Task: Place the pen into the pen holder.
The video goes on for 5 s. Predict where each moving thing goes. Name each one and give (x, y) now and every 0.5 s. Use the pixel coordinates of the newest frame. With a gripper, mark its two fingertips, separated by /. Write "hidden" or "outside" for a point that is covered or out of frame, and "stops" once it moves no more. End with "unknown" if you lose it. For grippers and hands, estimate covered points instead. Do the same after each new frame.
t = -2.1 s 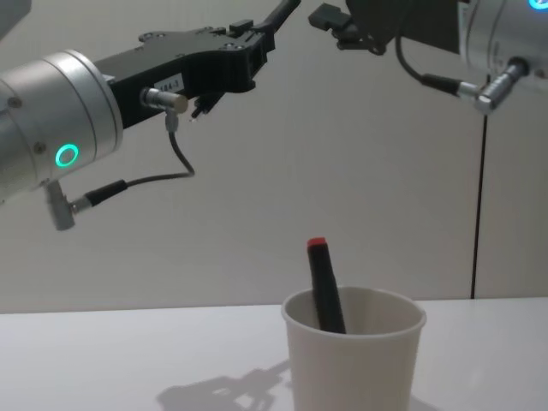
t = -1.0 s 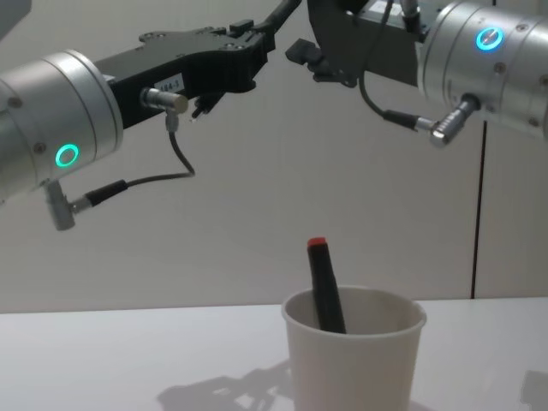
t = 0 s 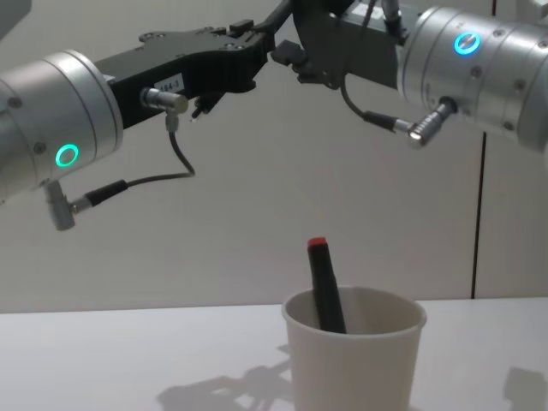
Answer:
black pen with silver tip: (256, 50) (256, 50) (256, 50) (256, 50) (256, 50) (256, 50) (256, 50) (281, 28) (314, 0) hidden (521, 0)
left gripper: (249, 28)/(265, 33) (249, 28)/(265, 33) (249, 28)/(265, 33) (249, 28)/(265, 33) (249, 28)/(265, 33) (242, 27)/(272, 34) (235, 26)/(279, 34) (225, 26)/(290, 36) (216, 26)/(301, 38) (199, 24)/(282, 39) (126, 16)/(207, 43)
right gripper: (278, 52)/(257, 0) (276, 54)/(255, 0) (274, 50)/(253, 0) (270, 36)/(250, 1) (267, 21)/(248, 2) (268, 23)/(250, 4) (268, 24)/(253, 7) (296, 14)/(281, 4) (355, 0)/(341, 0) (457, 0)/(445, 0) (516, 0)/(506, 0)

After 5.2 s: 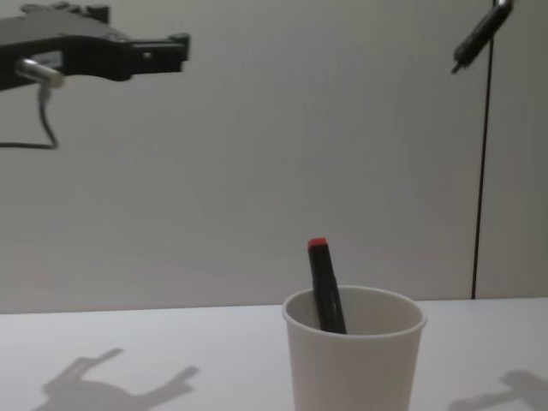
black pen with silver tip: (521, 0) (481, 30) (433, 69) (398, 57) (361, 62) (334, 114) (323, 145) (323, 254) (326, 332) (333, 337) (333, 337)
black marker with red end: (333, 329) (333, 329) (333, 329) (333, 329) (333, 329) (333, 329) (333, 329) (340, 329) (348, 329) (356, 329) (356, 329)
left gripper: (102, 14)/(181, 45) (57, 5)/(138, 40) (39, 1)/(121, 38) (35, 0)/(116, 37) stops
right gripper: (535, 0)/(527, 0) (475, 6)/(476, 4) (404, 19)/(419, 12) (362, 1)/(381, 0) (325, 5)/(347, 2) (297, 65)/(319, 64) (283, 92)/(306, 88) (259, 100)/(318, 88) (251, 100)/(339, 82) (277, 88)/(372, 70) (393, 68)/(485, 55)

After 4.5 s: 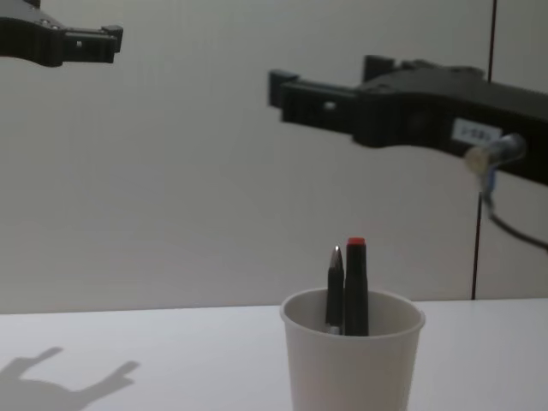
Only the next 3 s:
left gripper: (33, 0)/(115, 37) (33, 0)/(115, 37) (33, 0)/(115, 37) (90, 72)/(170, 107) (167, 158)/(247, 186) (187, 175)/(267, 202) (191, 178)/(271, 205)
right gripper: (279, 87)/(374, 69) (401, 67)/(493, 54) (536, 57)/(546, 46) outside outside outside (484, 221)/(546, 213)

